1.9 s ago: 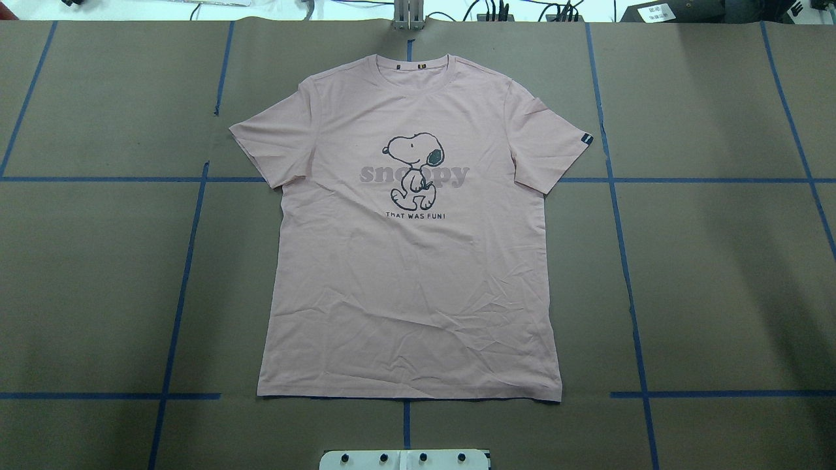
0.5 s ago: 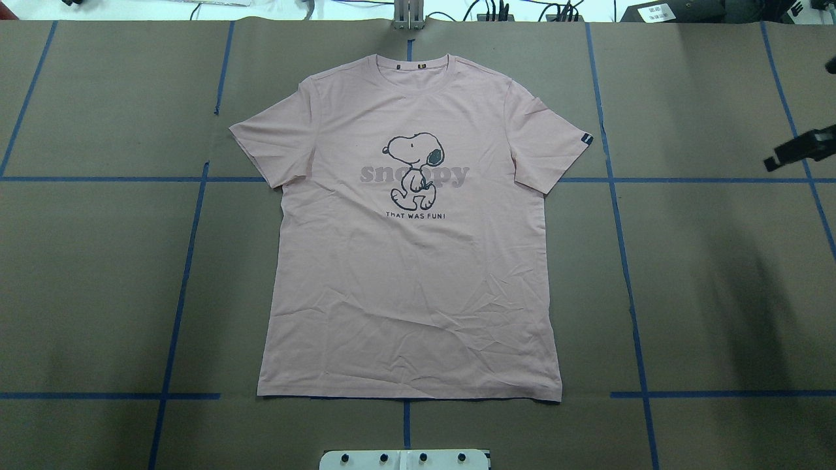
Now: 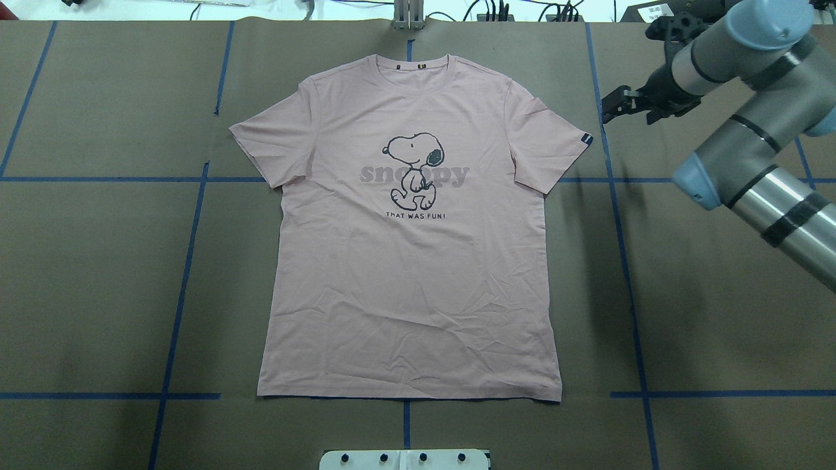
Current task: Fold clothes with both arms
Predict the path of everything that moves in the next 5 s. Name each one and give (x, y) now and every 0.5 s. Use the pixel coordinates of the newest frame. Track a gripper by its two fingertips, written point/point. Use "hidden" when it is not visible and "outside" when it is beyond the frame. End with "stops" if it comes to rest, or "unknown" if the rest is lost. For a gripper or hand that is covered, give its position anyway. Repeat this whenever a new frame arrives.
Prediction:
robot's right gripper: (607, 122)/(649, 122) (575, 126)/(609, 127) (576, 135)/(604, 136) (582, 136)/(592, 137) (578, 131)/(578, 131) (578, 129)/(578, 129) (571, 130)/(600, 131) (573, 133)/(598, 134) (583, 135)/(585, 135) (555, 121)/(556, 121) (498, 126)/(498, 126)

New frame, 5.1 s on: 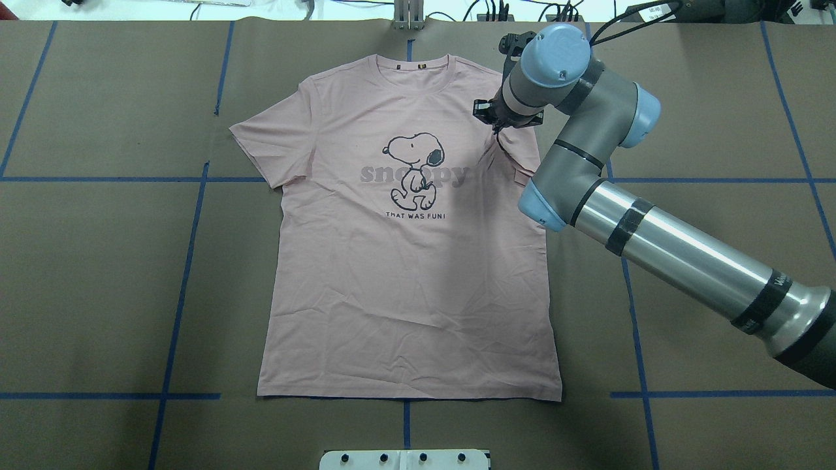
robot's left gripper: outside outside outside outside/(45, 130) (195, 144)/(238, 138) (222, 137)/(254, 134) (232, 136)/(255, 134) (245, 131)/(245, 130) (279, 113)/(280, 113) (341, 135)/(341, 135) (355, 135)/(355, 135)
robot's right gripper: (496, 126)/(496, 126) (489, 118)/(490, 118) (476, 112)/(494, 114) (487, 125)/(530, 131) (542, 137)/(585, 147) (555, 143)/(598, 153) (555, 143)/(599, 153) (556, 144)/(599, 153) stops

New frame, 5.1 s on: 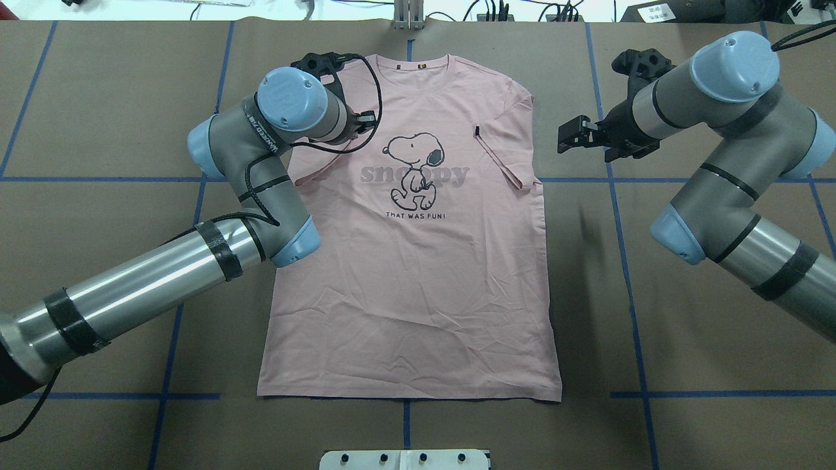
robot's left gripper: (355, 134)/(356, 133) (353, 126)/(357, 125) (330, 156)/(362, 146) (298, 199)/(330, 188) (287, 212)/(319, 199) (285, 212)/(320, 199) (285, 212)/(319, 199) (285, 212)/(319, 199) (287, 212)/(321, 198) (286, 212)/(320, 198) (289, 220)/(324, 204)
robot's right gripper: (559, 149)/(603, 157) (559, 149)/(602, 157) (528, 183)/(571, 199) (520, 290)/(560, 310) (527, 351)/(562, 372) (529, 367)/(565, 391) (532, 374)/(566, 399) (534, 378)/(568, 403) (540, 383)/(564, 400) (548, 391)/(549, 392) (543, 389)/(544, 389)

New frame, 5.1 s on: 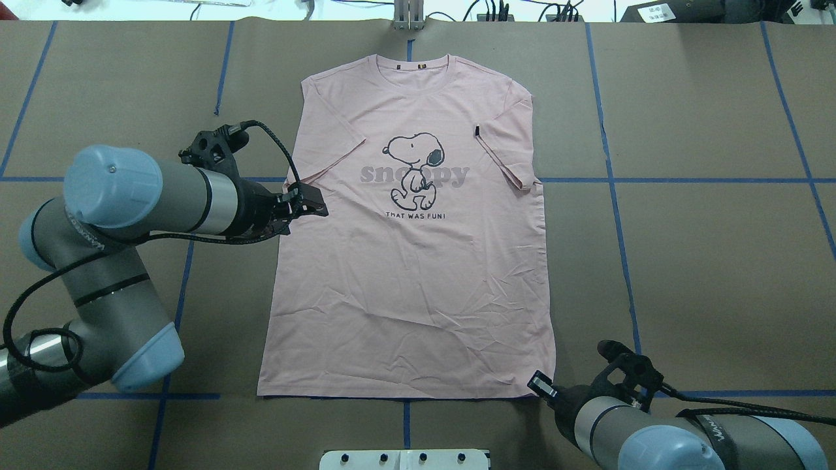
pink Snoopy t-shirt: (411, 232) (411, 232) (411, 232) (411, 232) (412, 239) (413, 246) (410, 241) (405, 224) (400, 208) (395, 197) (392, 191)
robot's left gripper: (292, 230)/(327, 213) (282, 337)/(319, 316) (254, 367)/(289, 348) (254, 384)/(284, 367) (259, 392)/(284, 378) (270, 392)/(271, 391) (269, 461)/(270, 461) (279, 405)/(280, 405) (273, 261)/(274, 260) (240, 172)/(241, 172) (238, 151)/(239, 151)
robot's right gripper: (543, 389)/(544, 390) (541, 390)/(542, 391) (541, 389)/(542, 390) (541, 389)/(541, 390) (540, 390)/(540, 390) (541, 390)/(541, 390) (573, 409)/(574, 409) (561, 358)/(561, 359) (521, 231)/(521, 231) (532, 137)/(532, 137) (519, 110)/(519, 111)

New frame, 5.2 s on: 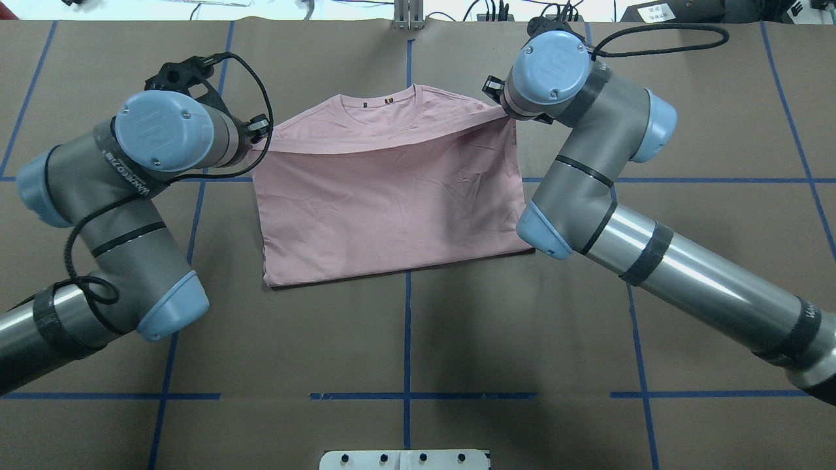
robot's left gripper: (247, 144)/(248, 144) (256, 136)/(256, 136) (256, 139)/(257, 138) (257, 139)/(257, 139) (255, 142)/(264, 137) (257, 141)/(267, 136) (267, 144)/(282, 136) (281, 154)/(297, 144) stops
robot's right gripper: (512, 108)/(512, 109) (501, 106)/(502, 106) (501, 104)/(501, 105) (501, 102)/(501, 102) (497, 101)/(498, 101) (499, 99)/(500, 100) (489, 85)/(519, 96) (505, 136)/(546, 157) (509, 192)/(539, 213) (521, 215)/(548, 234) (522, 223)/(545, 238)

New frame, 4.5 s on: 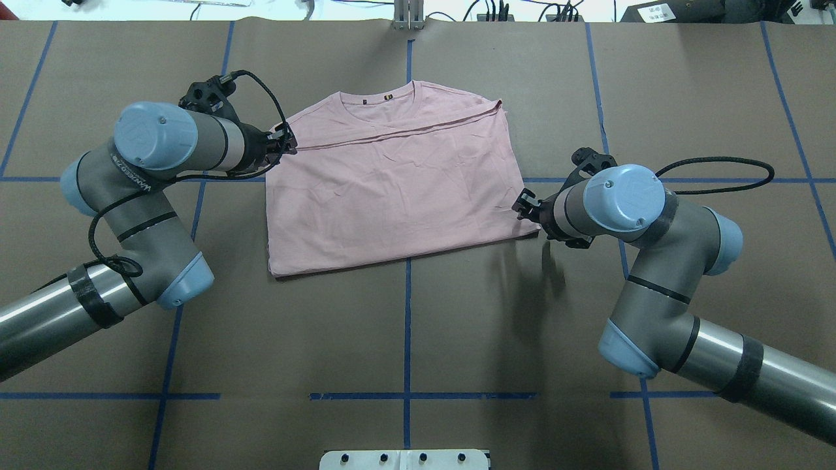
pink Snoopy t-shirt: (396, 179) (396, 179) (397, 181) (418, 205) (438, 230) (455, 263) (471, 297) (486, 325) (486, 325) (480, 320) (454, 297)
robot's left gripper: (280, 159)/(296, 149) (279, 159)/(295, 150) (279, 159)/(295, 150) (280, 159)/(296, 150) (305, 181)/(329, 168) (305, 250)/(344, 224) (309, 323)/(347, 299) (312, 332)/(340, 316) (314, 326)/(334, 315) (319, 308)/(319, 308) (304, 232)/(305, 232)
robot's right gripper: (521, 216)/(548, 234) (522, 223)/(545, 238) (529, 231)/(531, 233) (540, 239)/(540, 239) (563, 343)/(563, 343) (579, 465)/(580, 466) (565, 374)/(602, 400) (562, 303)/(607, 340) (564, 299)/(609, 336) (565, 298)/(610, 335) (565, 288)/(608, 326)

